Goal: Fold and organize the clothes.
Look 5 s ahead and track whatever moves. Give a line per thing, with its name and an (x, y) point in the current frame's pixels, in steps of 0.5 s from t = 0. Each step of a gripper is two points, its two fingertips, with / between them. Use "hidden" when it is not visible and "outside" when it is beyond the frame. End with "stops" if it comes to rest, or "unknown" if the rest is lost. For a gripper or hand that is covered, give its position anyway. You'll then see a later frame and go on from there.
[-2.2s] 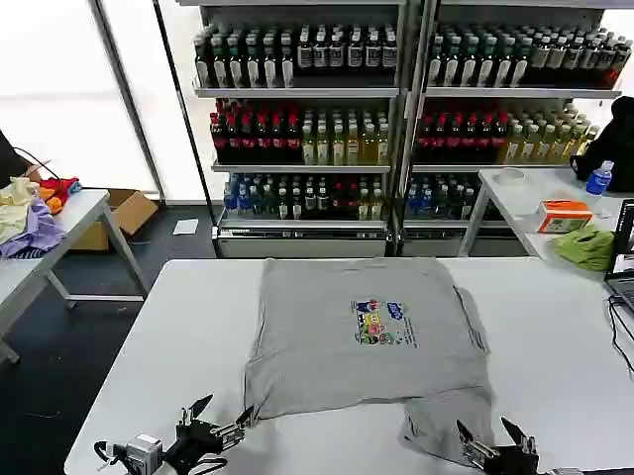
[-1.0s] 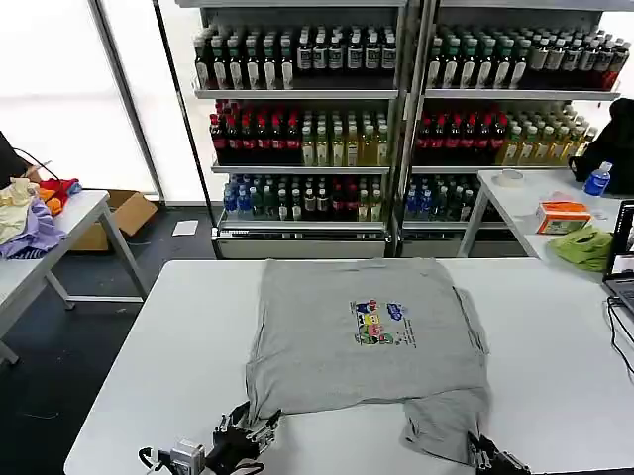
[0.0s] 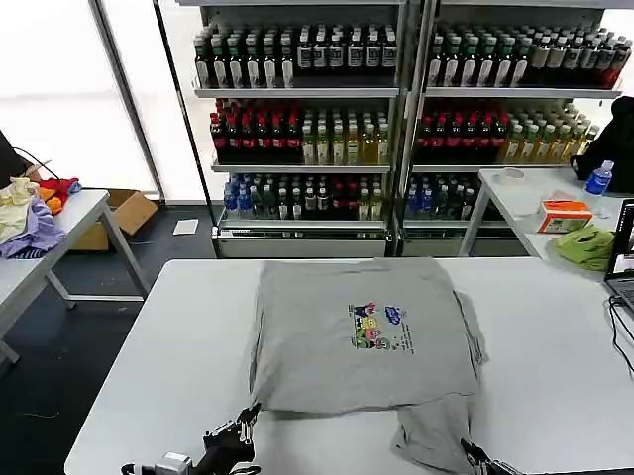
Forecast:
gray printed shirt: (366, 346) (359, 356) (354, 356) (353, 342) (352, 329) (352, 324) (352, 327) (351, 332) (348, 340) (336, 360) (326, 376)
robot's left gripper: (260, 406)/(260, 406) (239, 430)/(240, 430) (246, 396)/(246, 397) (243, 337)/(272, 341) (228, 321)/(259, 324) (216, 335)/(248, 338) (249, 353)/(249, 353) (244, 365)/(244, 365) (232, 380)/(232, 380) (181, 413)/(218, 412) (150, 389)/(190, 389)
robot's right gripper: (462, 448)/(462, 448) (456, 440)/(456, 440) (456, 366)/(456, 366) (434, 318)/(467, 318) (424, 310)/(456, 309) (452, 356)/(454, 356) (459, 371)/(459, 371) (459, 376)/(459, 376) (456, 393)/(456, 393) (433, 417)/(471, 413) (447, 353)/(484, 346)

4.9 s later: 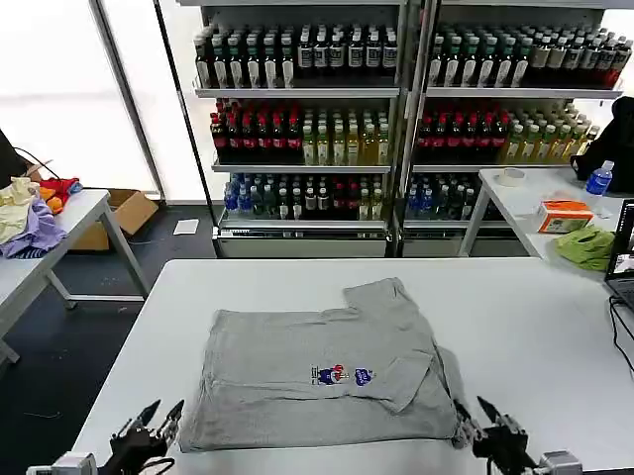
gray printed shirt: (326, 376) (326, 376) (326, 376) (326, 376) (326, 376) (326, 376) (326, 377) (325, 378) (327, 398) stops
robot's left gripper: (153, 400)/(193, 399) (173, 342)/(206, 347) (201, 310)/(229, 316) (226, 308)/(231, 309) (232, 316)/(232, 316) (231, 317)/(231, 317) (222, 302)/(223, 302) (214, 317)/(214, 317) (205, 373)/(236, 384) (182, 384)/(216, 397) (184, 374)/(221, 378)
robot's right gripper: (449, 370)/(487, 365) (424, 297)/(454, 290) (401, 278)/(427, 273) (395, 282)/(395, 282) (387, 287)/(387, 287) (387, 285)/(387, 285) (397, 268)/(397, 268) (410, 302)/(410, 302) (413, 361)/(445, 362) (435, 356)/(469, 353) (442, 359)/(477, 353)

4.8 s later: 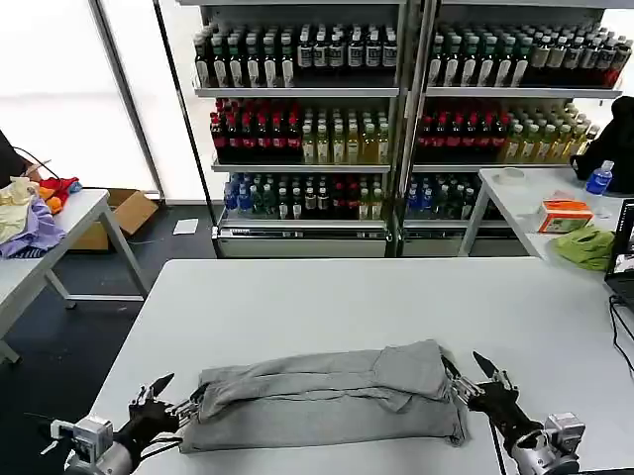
gray printed shirt: (327, 400) (327, 400) (327, 400) (330, 399) (282, 389) (235, 378) (214, 375) (233, 381) (249, 386) stops
robot's left gripper: (176, 375)/(212, 383) (199, 387)/(236, 386) (217, 399)/(220, 399) (219, 408)/(219, 407) (192, 383)/(192, 383) (100, 343)/(101, 343) (140, 301)/(141, 301) (239, 334)/(240, 334) (267, 366)/(301, 370) (267, 360)/(301, 362) (196, 336)/(231, 333)
robot's right gripper: (440, 355)/(475, 350) (445, 361)/(481, 354) (447, 362)/(484, 354) (451, 360)/(488, 353) (453, 354)/(490, 348) (453, 354)/(490, 348) (452, 357)/(489, 351) (452, 361)/(489, 355) (449, 363)/(486, 357) (444, 362)/(481, 357) (442, 366)/(478, 359)

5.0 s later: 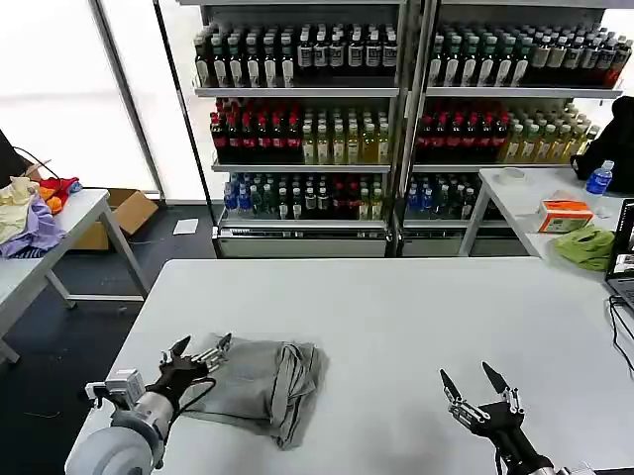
gray printed shirt: (249, 386) (252, 386) (255, 387) (258, 387) (204, 374) (156, 362) (150, 354) (219, 357) (248, 373) (254, 376) (254, 376)
robot's left gripper: (196, 336)/(231, 333) (180, 361)/(213, 355) (209, 369)/(209, 369) (221, 371)/(221, 371) (203, 354)/(203, 353) (103, 328)/(103, 328) (123, 316)/(124, 316) (254, 350)/(286, 344) (309, 344)/(340, 341) (242, 303)/(274, 302) (201, 293)/(234, 290)
robot's right gripper: (442, 366)/(478, 359) (439, 362)/(476, 355) (441, 359)/(478, 352) (442, 358)/(479, 352) (443, 358)/(480, 352) (442, 356)/(479, 349) (446, 356)/(484, 350) (440, 363)/(479, 356) (408, 370)/(442, 367) (321, 372)/(347, 369) (302, 372)/(302, 372)

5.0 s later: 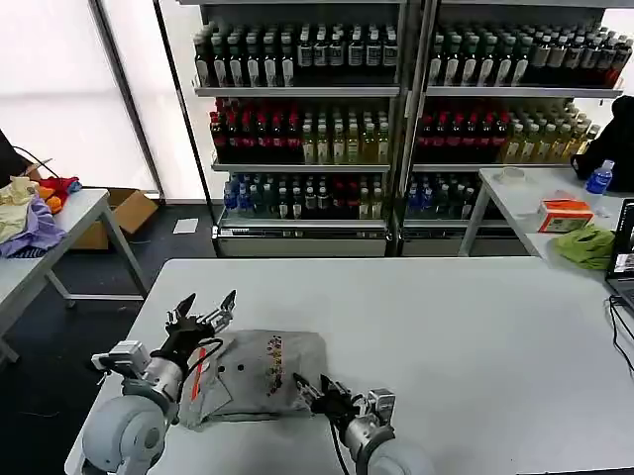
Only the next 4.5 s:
gray printed shirt: (254, 376) (282, 374) (332, 372) (346, 373) (348, 374) stops
robot's left gripper: (201, 293)/(234, 290) (182, 300)/(216, 296) (177, 308)/(211, 303) (185, 310)/(218, 305) (183, 315)/(217, 311) (186, 317)/(219, 313) (188, 316)/(221, 313) (183, 320)/(218, 319) (168, 332)/(205, 334) (173, 336)/(211, 340)
robot's right gripper: (302, 372)/(302, 372) (328, 356)/(328, 356) (370, 360)/(400, 360) (394, 344)/(428, 340) (356, 337)/(389, 331) (359, 361)/(392, 356) (419, 305)/(456, 304) (490, 318)/(530, 320) (498, 335)/(538, 337) (506, 342)/(548, 344)

